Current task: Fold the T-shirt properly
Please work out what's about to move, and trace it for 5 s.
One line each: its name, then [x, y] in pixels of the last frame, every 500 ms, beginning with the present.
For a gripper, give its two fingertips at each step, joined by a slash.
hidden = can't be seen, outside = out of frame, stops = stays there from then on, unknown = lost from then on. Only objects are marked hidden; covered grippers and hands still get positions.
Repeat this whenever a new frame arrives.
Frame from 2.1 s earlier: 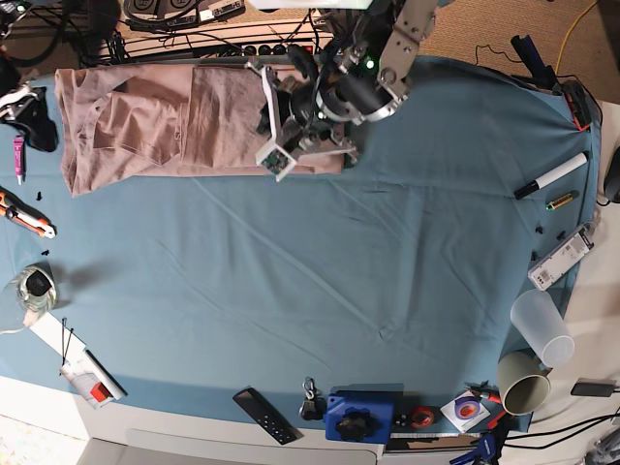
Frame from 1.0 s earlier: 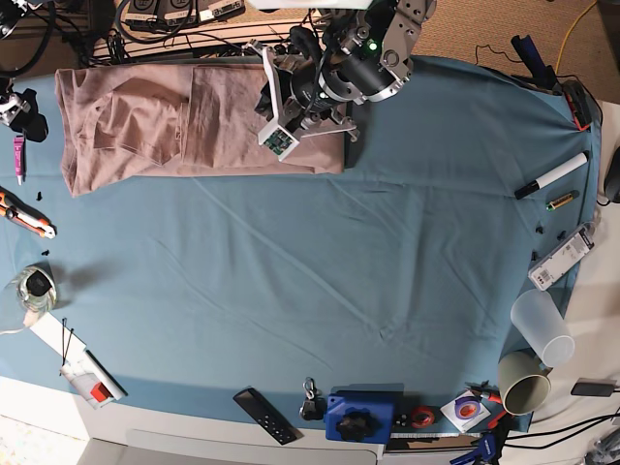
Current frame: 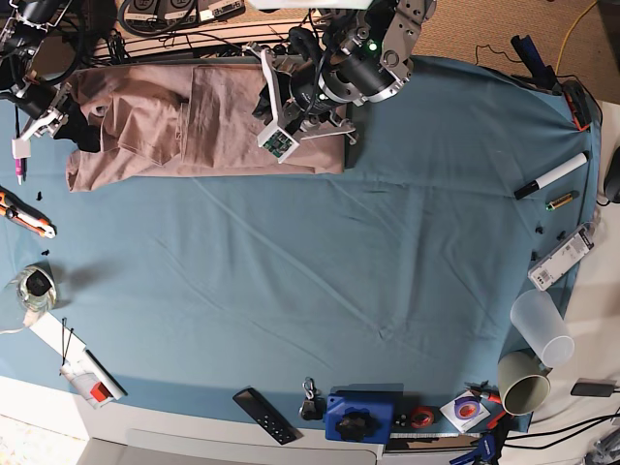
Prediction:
dusty pink T-shirt: [201, 123] [201, 123] [201, 124] [212, 132] [243, 129] [255, 129] [262, 127] [264, 126] [264, 121] stops
robot's left gripper: [261, 123]/[254, 116] [259, 124]/[251, 118] [258, 126]/[250, 119] [322, 143]/[313, 138] [373, 142]/[363, 137] [391, 139]/[381, 135] [391, 133]/[381, 129] stops
robot's right gripper: [112, 131]/[105, 124] [122, 126]/[115, 122] [117, 129]/[115, 128] [114, 167]/[112, 167] [198, 135]/[195, 137] [230, 135]/[226, 138] [263, 117]/[258, 122] [281, 149]/[270, 159] [286, 149]/[275, 161] [222, 124]/[221, 124] [299, 84]/[299, 85]

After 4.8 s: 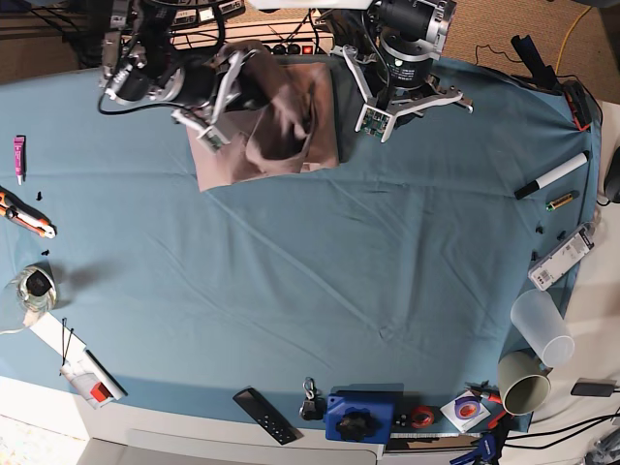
robot's left gripper: [391, 128]/[381, 124] [391, 128]/[381, 124] [391, 128]/[381, 124] [398, 130]/[388, 126] [398, 131]/[388, 128] [436, 143]/[435, 142] [484, 115]/[482, 115] [476, 49]/[475, 49] [466, 5]/[465, 4] outside outside
robot's right gripper: [261, 93]/[261, 93] [307, 116]/[307, 116] [295, 130]/[295, 130] [304, 141]/[304, 142] [230, 143]/[230, 144] [229, 131]/[228, 131] [164, 130]/[164, 130] [163, 58]/[162, 58] [161, 1]/[160, 1] outside outside

